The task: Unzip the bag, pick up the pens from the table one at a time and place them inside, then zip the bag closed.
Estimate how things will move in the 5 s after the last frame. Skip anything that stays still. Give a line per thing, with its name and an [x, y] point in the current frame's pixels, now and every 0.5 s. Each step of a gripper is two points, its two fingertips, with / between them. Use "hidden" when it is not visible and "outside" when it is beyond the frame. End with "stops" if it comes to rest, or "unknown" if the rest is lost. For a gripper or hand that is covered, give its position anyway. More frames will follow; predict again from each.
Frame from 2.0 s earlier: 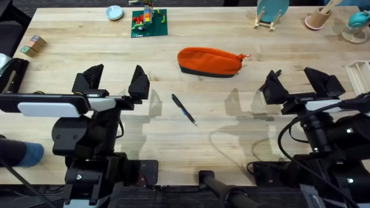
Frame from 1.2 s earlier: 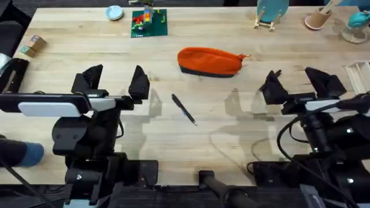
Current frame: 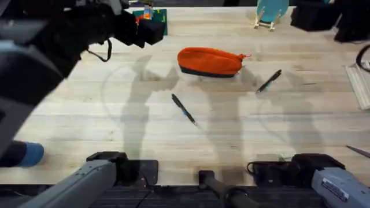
robot's left gripper: [127, 6]/[157, 20] [150, 11]/[171, 34] [151, 13]/[171, 36] [165, 26]/[180, 47] [178, 35]/[186, 58] [182, 41]/[187, 63] [185, 43]/[190, 65] [186, 43]/[191, 65] [188, 46]/[191, 63] [192, 55]/[192, 55] [192, 55]/[192, 55]
robot's right gripper: [298, 12]/[339, 9] [288, 10]/[324, 7] [287, 10]/[323, 7] [287, 10]/[323, 7] [287, 10]/[324, 7] [287, 9]/[324, 7] [287, 9]/[324, 7] [287, 9]/[324, 7] [287, 9]/[324, 7] [287, 9]/[324, 7] [284, 20]/[319, 17]

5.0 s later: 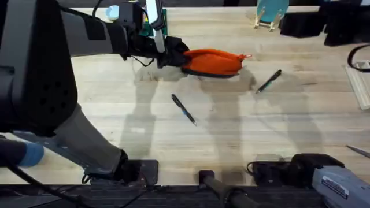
robot's right gripper: [284, 20]/[319, 17] [264, 44]/[291, 40] [258, 46]/[283, 45] [261, 34]/[279, 55] [260, 35]/[274, 62] [256, 41]/[268, 68] [245, 38]/[257, 64] [240, 42]/[251, 66] [239, 46]/[249, 66] [241, 48]/[249, 64] [241, 55]/[244, 62]

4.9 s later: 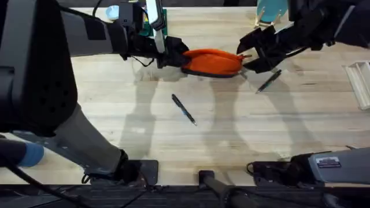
robot's right gripper: [240, 53]/[245, 64] [243, 58]/[243, 58] [242, 58]/[242, 58] [242, 55]/[242, 56] [235, 49]/[235, 50] [227, 47]/[227, 47] [220, 42]/[220, 42] [214, 39]/[214, 40] [209, 41]/[209, 41] [203, 43]/[203, 43] [193, 43]/[193, 43]

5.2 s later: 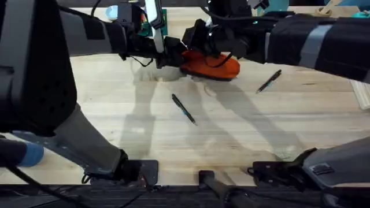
robot's left gripper: [190, 56]/[190, 56] [190, 56]/[190, 56] [191, 56]/[191, 56] [191, 56]/[191, 56] [190, 53]/[191, 60] [186, 46]/[190, 63] [170, 41]/[179, 63] [155, 44]/[168, 69] [147, 46]/[163, 72] [147, 42]/[163, 69] [147, 41]/[163, 68]
robot's right gripper: [188, 43]/[188, 43] [187, 43]/[187, 43] [186, 33]/[195, 39] [187, 21]/[209, 36] [192, 21]/[213, 37] [192, 21]/[214, 36] [193, 21]/[215, 36] [201, 22]/[225, 34] [206, 25]/[233, 32] [219, 15]/[252, 11] [217, 35]/[243, 22]

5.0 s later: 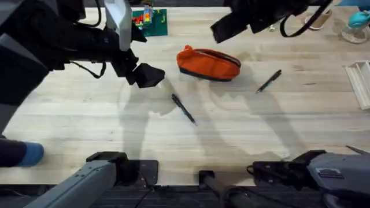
robot's right gripper: [217, 35]/[243, 22] [228, 27]/[228, 27] [226, 39]/[226, 39] [220, 53]/[220, 53] [218, 53]/[218, 53] [216, 60]/[216, 60] [214, 64]/[217, 59] [210, 72]/[221, 52] [210, 72]/[221, 52] [210, 68]/[222, 49] [217, 36]/[242, 18]

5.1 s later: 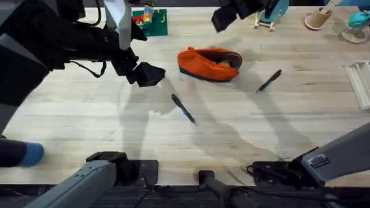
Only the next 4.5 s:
robot's right gripper: [222, 28]/[250, 12] outside/[316, 3] [301, 13]/[346, 23] [301, 11]/[341, 27] [279, 37]/[309, 54] [269, 58]/[292, 75] [275, 69]/[295, 87] [272, 69]/[292, 86] [270, 76]/[284, 88] [277, 81]/[277, 81]

